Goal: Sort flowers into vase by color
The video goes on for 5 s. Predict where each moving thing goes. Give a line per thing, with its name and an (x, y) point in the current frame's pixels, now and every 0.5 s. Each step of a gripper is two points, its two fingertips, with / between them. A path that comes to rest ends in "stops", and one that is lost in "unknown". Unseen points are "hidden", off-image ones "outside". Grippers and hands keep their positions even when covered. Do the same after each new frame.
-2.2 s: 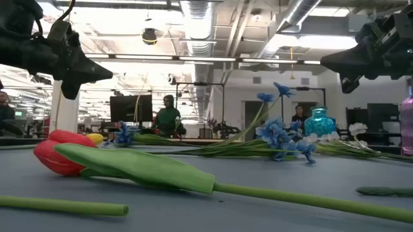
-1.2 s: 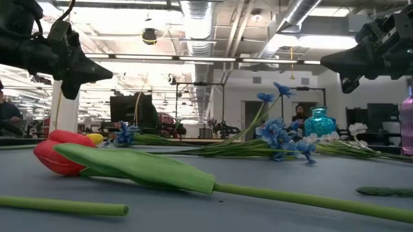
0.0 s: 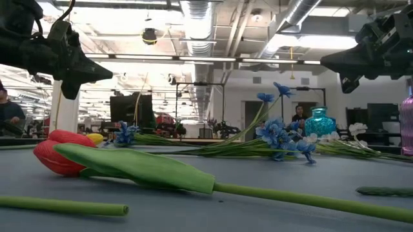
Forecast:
robot's left gripper: (113, 77)/(113, 77) (113, 78)/(113, 78) (113, 77)/(113, 77) (114, 47)/(114, 47) (126, 40)/(126, 38) (137, 14)/(137, 9) (140, 21)/(140, 16) (144, 37)/(143, 34) (144, 38)/(144, 35) stops
robot's right gripper: (323, 70)/(322, 72) (323, 70)/(322, 72) (324, 53)/(323, 56) (324, 36)/(322, 39) (309, 17)/(308, 20) outside outside outside outside outside outside

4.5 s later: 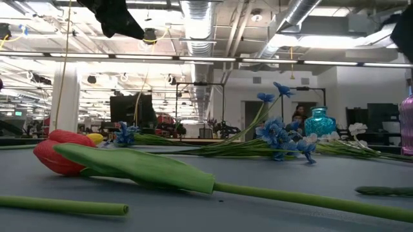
white flower bunch: (391, 191) (387, 187) hidden (345, 39) (237, 16) (192, 23) (190, 31) (189, 27) (188, 21) (136, 19) (154, 6)
robot's left gripper: (144, 39)/(144, 36) (143, 40)/(144, 37) (142, 42)/(143, 39) (144, 37)/(144, 33) outside outside outside outside outside (168, 6)/(168, 5) outside
robot's right gripper: outside outside outside (277, 20)/(278, 23) outside outside outside/(184, 1) outside/(184, 2) outside outside (204, 19)/outside

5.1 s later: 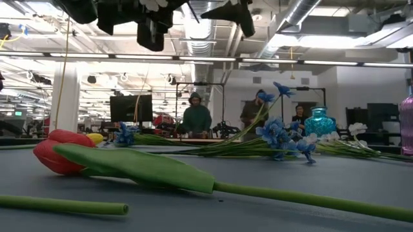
white flower bunch: (158, 3) (161, 3) (169, 3) (169, 5) (181, 5) hidden (287, 8) (291, 18) (297, 35) (303, 52) (301, 58)
robot's left gripper: outside outside outside outside outside (193, 25)/(191, 8) (189, 31)/(188, 15) (192, 30)/(191, 15) (192, 31)/(191, 16) (192, 35)/(191, 19) (192, 35)/(191, 19)
robot's right gripper: (202, 21)/outside (199, 20)/(196, 4) (198, 16)/(196, 7) (195, 11)/(194, 4) (196, 11)/(195, 11) (221, 12)/(221, 11) (282, 32)/(283, 32) (307, 66)/(308, 66) (315, 82)/(316, 82) (313, 86)/(314, 86) (311, 93)/(312, 93)

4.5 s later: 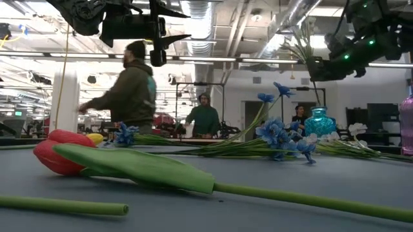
white flower bunch: (303, 52) (301, 58) (299, 64) (301, 64) (307, 59) (308, 76) stops
robot's left gripper: (192, 35)/(191, 19) (192, 35)/(191, 19) (192, 35)/(191, 19) (192, 35)/(191, 19) (192, 35)/(191, 19) (192, 34)/(192, 19) (192, 34)/(192, 19) (192, 33)/(191, 17) (182, 50)/(181, 33) (103, 111)/(107, 107) (45, 122)/(51, 123)
robot's right gripper: (313, 86)/(314, 86) (311, 93)/(312, 93) (312, 100)/(313, 100) (318, 99)/(318, 99) (320, 103)/(320, 103) (316, 103)/(324, 103) (311, 98)/(323, 99) (320, 94)/(330, 97) (319, 61)/(322, 77) (323, 34)/(322, 61) (283, 34)/(281, 63)

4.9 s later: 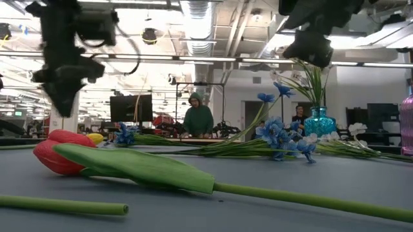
yellow tulip: (61, 143) (64, 143) (67, 144) (84, 138) (116, 97) (129, 60) hidden hidden hidden hidden hidden
blue flower bunch: (143, 137) (143, 137) (143, 137) (148, 137) (157, 138) stops
robot's left gripper: (60, 116)/(65, 117) (34, 137)/(42, 138) (24, 152)/(33, 154) (57, 148)/(57, 148) (80, 106)/(80, 106) (152, 26)/(152, 26) outside outside outside outside outside
robot's right gripper: (286, 33)/(284, 62) (276, 38)/(275, 66) (277, 37)/(274, 65) (276, 39)/(273, 66) (290, 24)/(285, 58) outside outside outside outside outside outside

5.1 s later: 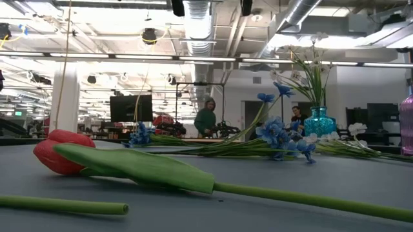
yellow tulip: hidden hidden hidden hidden (311, 10) (314, 16) (330, 25) (343, 34) (343, 40) (332, 50) (323, 62)
robot's left gripper: outside outside outside outside outside (191, 0)/outside outside stops
robot's right gripper: outside outside outside outside (307, 39)/(308, 39) (317, 48)/(318, 48) (343, 50)/(344, 50) (338, 67)/(339, 67) (337, 70)/(337, 70) (329, 80)/(330, 80) (324, 90)/(325, 90)

